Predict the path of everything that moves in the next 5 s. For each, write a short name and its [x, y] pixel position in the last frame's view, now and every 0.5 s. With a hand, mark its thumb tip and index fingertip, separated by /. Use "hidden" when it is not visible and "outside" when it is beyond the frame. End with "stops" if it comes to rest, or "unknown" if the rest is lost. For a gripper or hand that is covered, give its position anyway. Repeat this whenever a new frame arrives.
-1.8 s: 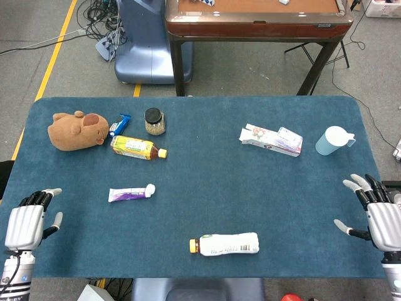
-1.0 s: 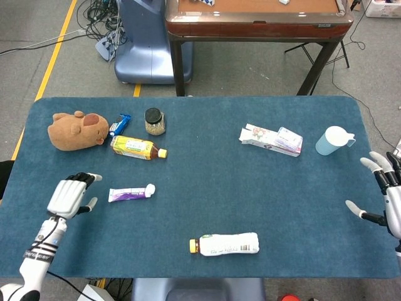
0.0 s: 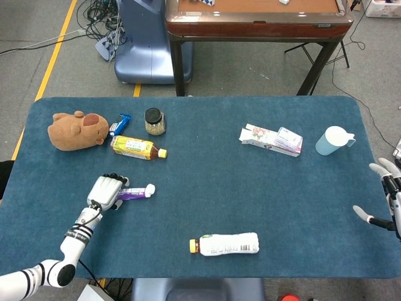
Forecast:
purple and white toothpaste tube: [132, 194] [133, 194] [132, 195] [134, 193] [136, 184] [151, 186] [162, 188] [164, 188] [163, 186] [160, 184] [159, 182]
left robot hand: [121, 201]/[128, 183] [124, 201]/[129, 186] [126, 202]/[130, 188] [128, 199]/[129, 188] [130, 190]/[131, 180] [145, 192]/[145, 182] [156, 194]/[156, 183] [159, 194]/[159, 183] [156, 193]/[156, 182] [152, 191]/[151, 180] [150, 189]/[149, 178]
right robot hand: [354, 207]/[370, 165] [355, 208]/[371, 166] [356, 209]/[372, 168] [355, 210]/[370, 168] [318, 209]/[321, 166] [257, 211]/[244, 173] [217, 216]/[195, 182] [203, 219]/[180, 186] [205, 217]/[181, 185] [207, 214]/[186, 182] [207, 213]/[187, 180]

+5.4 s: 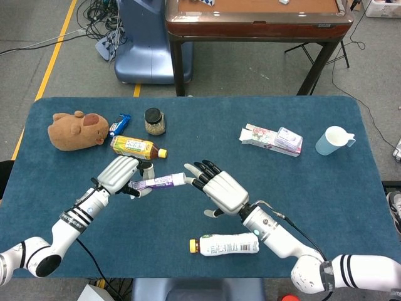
purple and white toothpaste tube: [159, 182] [159, 189] [164, 190] [167, 187] [168, 186] [168, 186] [169, 186] [168, 188] [164, 187] [155, 190] [147, 196]
left robot hand: [150, 189]/[150, 178] [150, 196]/[149, 185] [155, 198]/[153, 187] [158, 195]/[156, 184] [160, 194]/[159, 183] [160, 194]/[159, 182] [162, 195]/[160, 184] [163, 195]/[161, 184] [158, 194]/[156, 185] [148, 197]/[146, 188] [141, 201]/[141, 191]
right robot hand: [205, 212]/[186, 179] [205, 216]/[187, 178] [191, 218]/[177, 167] [176, 211]/[167, 159] [169, 209]/[160, 158] [166, 207]/[158, 156] [165, 207]/[157, 154] [165, 210]/[156, 156] [173, 209]/[164, 153] [190, 202]/[183, 145] [210, 195]/[206, 140]

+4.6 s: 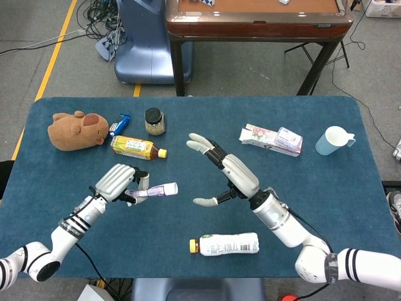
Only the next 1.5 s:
purple and white toothpaste tube: [152, 191] [146, 198] [142, 194] [142, 199]
left robot hand: [146, 198]/[143, 189] [140, 202]/[140, 192] [128, 194]/[138, 178] [85, 187]/[88, 170]
right robot hand: [194, 201]/[187, 143] [214, 194]/[211, 139] [237, 191]/[236, 139] [294, 193]/[300, 147]

